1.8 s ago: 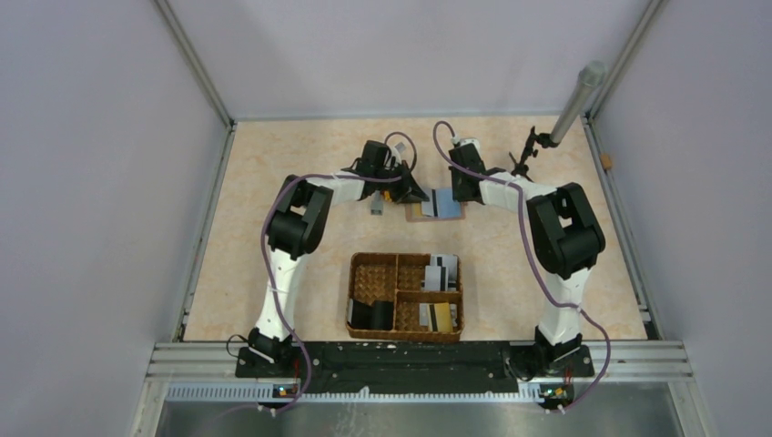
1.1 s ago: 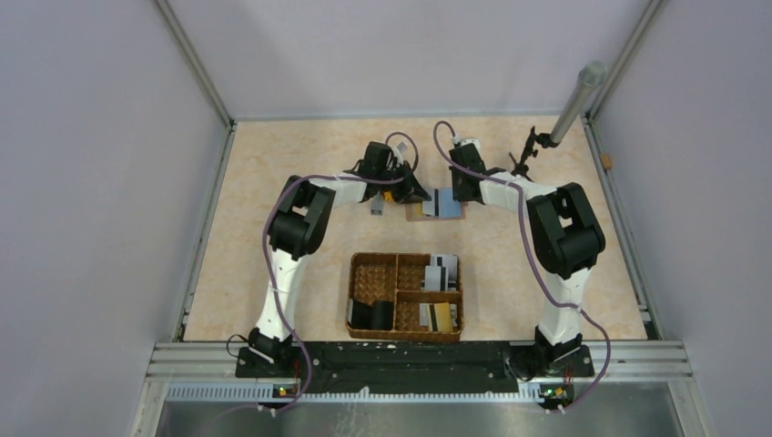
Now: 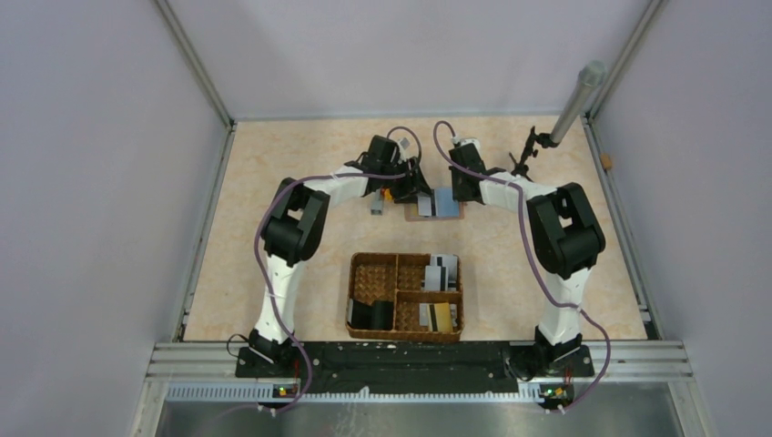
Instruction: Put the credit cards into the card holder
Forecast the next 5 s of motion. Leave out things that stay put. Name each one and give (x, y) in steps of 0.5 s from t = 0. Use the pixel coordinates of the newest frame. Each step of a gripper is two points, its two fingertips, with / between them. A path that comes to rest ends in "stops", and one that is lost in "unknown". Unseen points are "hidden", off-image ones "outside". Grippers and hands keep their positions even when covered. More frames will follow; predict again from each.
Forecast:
silver card with black stripe: (427, 203) (429, 202) (428, 202) (430, 202) (432, 203) (434, 203) (436, 203) (437, 203) (440, 202) (446, 202) (449, 203)
robot's left gripper: (420, 201)/(433, 196) (426, 207)/(441, 201) (421, 206)/(441, 200) (416, 207)/(437, 201) (420, 208)/(441, 203) (430, 208)/(450, 202) (434, 207)/(453, 201) (423, 206)/(445, 200) (431, 205)/(451, 197) (441, 204)/(459, 196) (443, 203)/(462, 196)
robot's right gripper: (462, 195)/(462, 194) (462, 195)/(462, 195) (462, 195)/(462, 195) (462, 195)/(462, 195) (462, 195)/(462, 194) (462, 195)/(462, 195) (464, 194)/(464, 194) (463, 195)/(463, 195) (463, 195)/(463, 195) (464, 196)/(464, 196) (468, 196)/(478, 196)

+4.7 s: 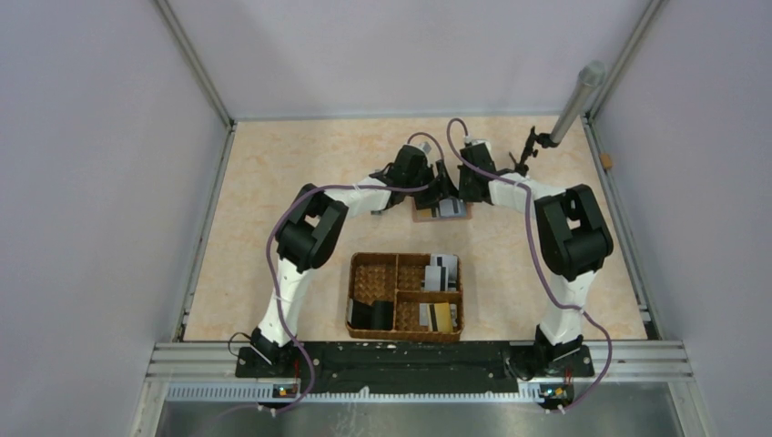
robot's left gripper: (442, 204)/(461, 197) (434, 198)/(454, 192) (410, 205)/(430, 199) (406, 208)/(421, 204) stops
robot's right gripper: (466, 196)/(466, 196) (471, 189)/(486, 191) (448, 195)/(472, 193) (445, 203)/(471, 199) (441, 202)/(469, 198) (446, 203)/(462, 200) (442, 195)/(460, 193) (440, 204)/(457, 202) (450, 207)/(467, 207) stops

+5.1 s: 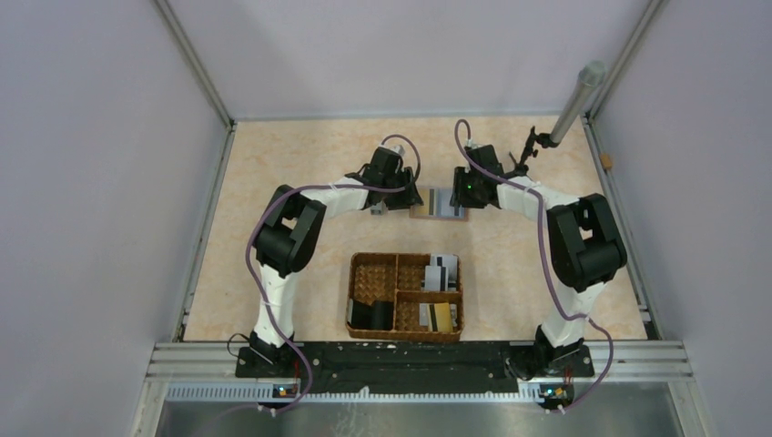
robot's left gripper: (410, 205)/(422, 203) (410, 206)/(421, 203) (410, 206)/(421, 203) (410, 206)/(421, 204) (410, 206)/(421, 204) (410, 206)/(421, 204) (392, 208)/(408, 204) (370, 196)/(396, 191) (335, 233)/(365, 230) (321, 240)/(352, 238) (313, 237)/(345, 237)
robot's right gripper: (452, 203)/(463, 204) (453, 206)/(464, 207) (451, 205)/(461, 206) (449, 205)/(456, 206) (448, 196)/(453, 197) (434, 195)/(440, 195) (422, 196)/(433, 197) (425, 198)/(447, 192) (432, 246)/(455, 233) (424, 261)/(444, 250) (417, 275)/(445, 273)

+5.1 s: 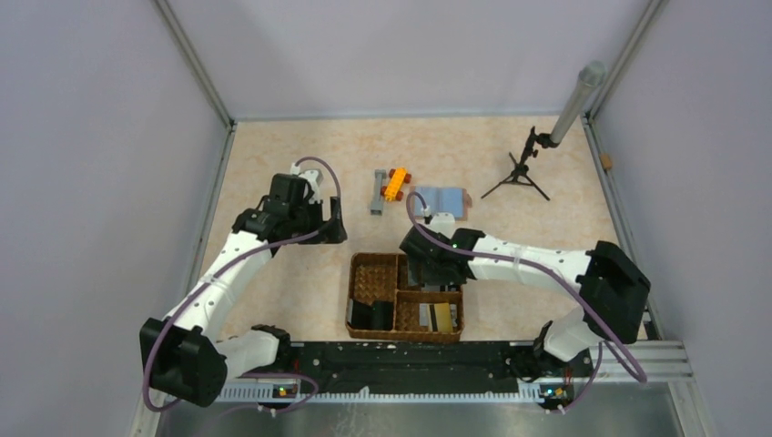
silver card with black stripe: (435, 278) (435, 278) (434, 278) (436, 276) (434, 273) (429, 261) (419, 254) (414, 252) (411, 252) (411, 255) (411, 259)
robot's left gripper: (312, 237)/(345, 236) (311, 237)/(344, 237) (311, 237)/(344, 237) (311, 237)/(344, 237) (312, 237)/(344, 237) (341, 231)/(369, 238) (393, 257)/(412, 267) (411, 266)/(416, 268) (408, 270)/(408, 270) (411, 271)/(411, 271) (411, 275)/(415, 277)
robot's right gripper: (417, 278)/(447, 277) (419, 277)/(450, 276) (421, 273)/(449, 273) (431, 273)/(450, 273) (428, 261)/(448, 262) (423, 252)/(442, 249) (408, 239)/(424, 236) (403, 243)/(418, 241) (415, 239)/(438, 239) (409, 253)/(422, 250) (413, 253)/(414, 253)

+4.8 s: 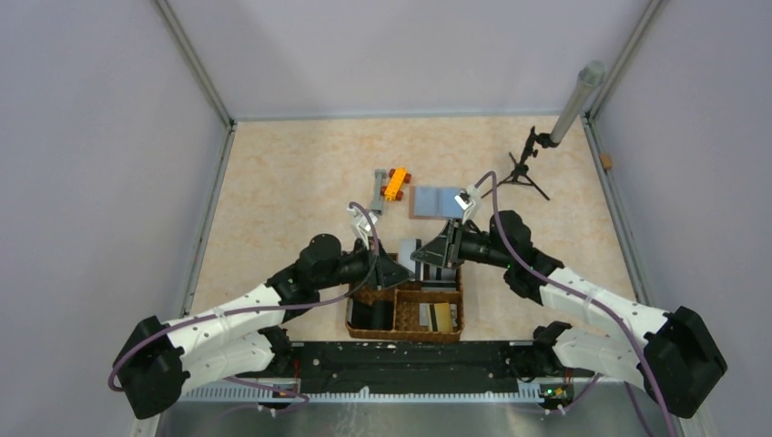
silver card with black stripe: (410, 257) (413, 261) (419, 276) (422, 278) (422, 278) (422, 278) (422, 278) (421, 277) (419, 275) (428, 258) (441, 223)
robot's left gripper: (413, 274)/(415, 274) (406, 276)/(408, 276) (405, 270)/(406, 270) (397, 271)/(402, 271) (388, 258)/(402, 259) (391, 267)/(404, 267) (393, 273)/(404, 272) (396, 275)/(404, 274) (396, 274)/(403, 274) (381, 250)/(402, 251) (380, 229)/(399, 230)
robot's right gripper: (412, 253)/(414, 253) (417, 256)/(418, 255) (419, 261)/(419, 261) (431, 260)/(436, 259) (426, 265)/(437, 263) (427, 270)/(436, 269) (427, 273)/(435, 273) (425, 273)/(432, 273) (424, 269)/(424, 269) (426, 256)/(426, 256) (446, 220)/(446, 220)

